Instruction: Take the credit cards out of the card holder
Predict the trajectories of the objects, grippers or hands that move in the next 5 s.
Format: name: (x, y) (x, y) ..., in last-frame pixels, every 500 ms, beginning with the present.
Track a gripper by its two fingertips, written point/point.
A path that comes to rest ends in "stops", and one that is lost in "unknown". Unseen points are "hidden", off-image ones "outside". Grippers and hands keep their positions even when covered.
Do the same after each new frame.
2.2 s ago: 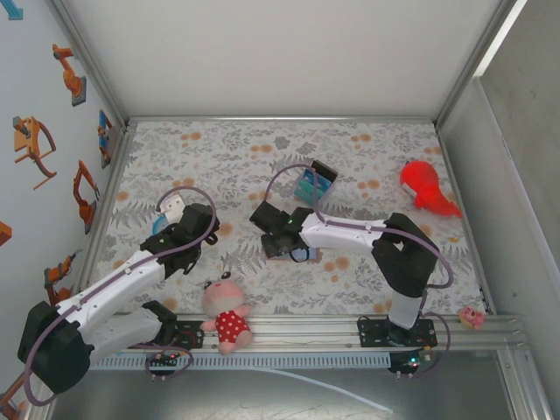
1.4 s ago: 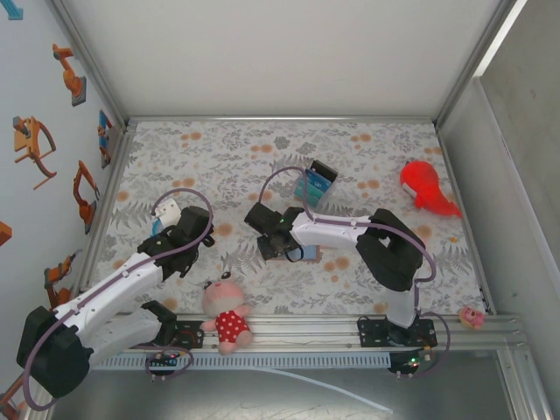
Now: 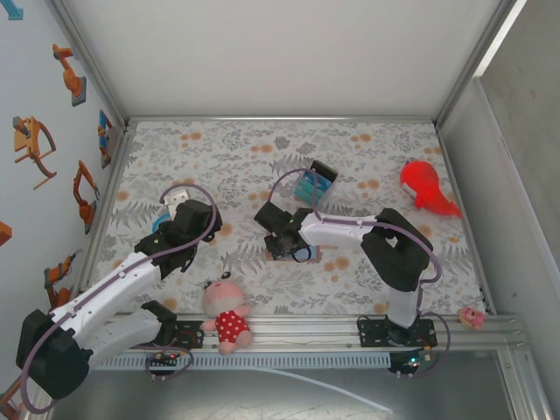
robot's left gripper: (177, 220)/(209, 210) (186, 213)/(217, 206) (190, 212)/(221, 206) (194, 213)/(225, 209) (221, 213)/(252, 214) (245, 222)/(274, 230) (247, 228)/(275, 236) (246, 230)/(274, 238) stops
robot's right gripper: (277, 249)/(281, 248) (281, 245)/(283, 244) (287, 242)/(293, 240) (295, 243)/(304, 242) (307, 241)/(316, 241) (318, 247)/(325, 247) (318, 233)/(322, 234) (295, 235)/(295, 235) (291, 236)/(293, 237) (295, 240)/(298, 241) (294, 240)/(296, 241)

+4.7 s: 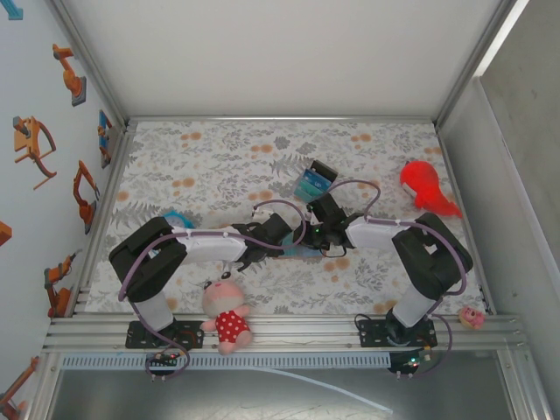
robot's right gripper: (295, 240)/(297, 241) (296, 238)/(299, 240) (294, 236)/(297, 237) (291, 242)/(294, 243) (292, 241)/(295, 243) (291, 242)/(295, 243) (291, 242)/(293, 243) (292, 241)/(292, 241) (296, 241)/(296, 241) (301, 240)/(301, 240) (307, 241)/(307, 241)

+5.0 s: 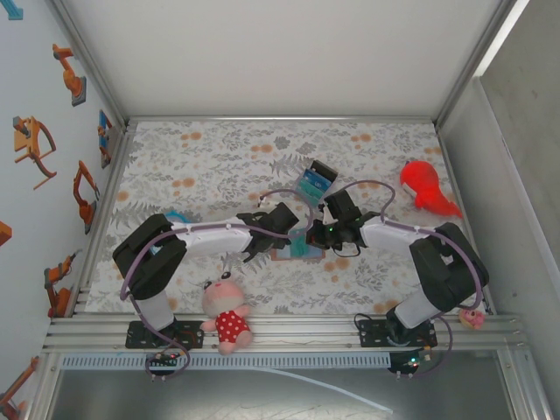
teal credit card: (298, 243) (301, 243) (299, 240) (305, 235) (311, 231) (312, 204) (309, 188) stops
robot's left gripper: (248, 224)/(277, 232) (255, 227)/(282, 236) (255, 227)/(283, 236) (255, 228)/(283, 236) (252, 225)/(280, 231) (244, 217)/(273, 224) (224, 213)/(255, 216) (218, 214)/(249, 216) stops
robot's right gripper: (307, 241)/(307, 241) (309, 241)/(309, 241) (302, 238)/(305, 239) (300, 236)/(300, 236) (312, 232)/(312, 232) (319, 200)/(319, 200) (313, 182)/(313, 182) (312, 175)/(312, 175) (308, 181)/(308, 181) (308, 187)/(308, 187) (307, 191)/(309, 189)

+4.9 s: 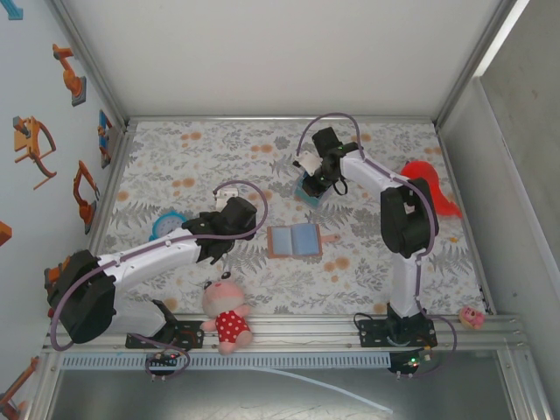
robot's left gripper: (214, 215)/(246, 217) (210, 214)/(242, 215) (183, 212)/(216, 209) (165, 216)/(198, 210) (155, 217)/(189, 211) (137, 211)/(170, 205) (149, 198)/(181, 196) (155, 198)/(185, 197) stops
robot's right gripper: (307, 191)/(309, 189) (308, 186)/(313, 183) (331, 192)/(339, 188) (355, 205)/(368, 203) (372, 213)/(407, 216) (387, 214)/(421, 221) (393, 208)/(427, 217) (402, 203)/(434, 215) (404, 201)/(434, 213) (394, 198)/(423, 208) (378, 192)/(407, 196)

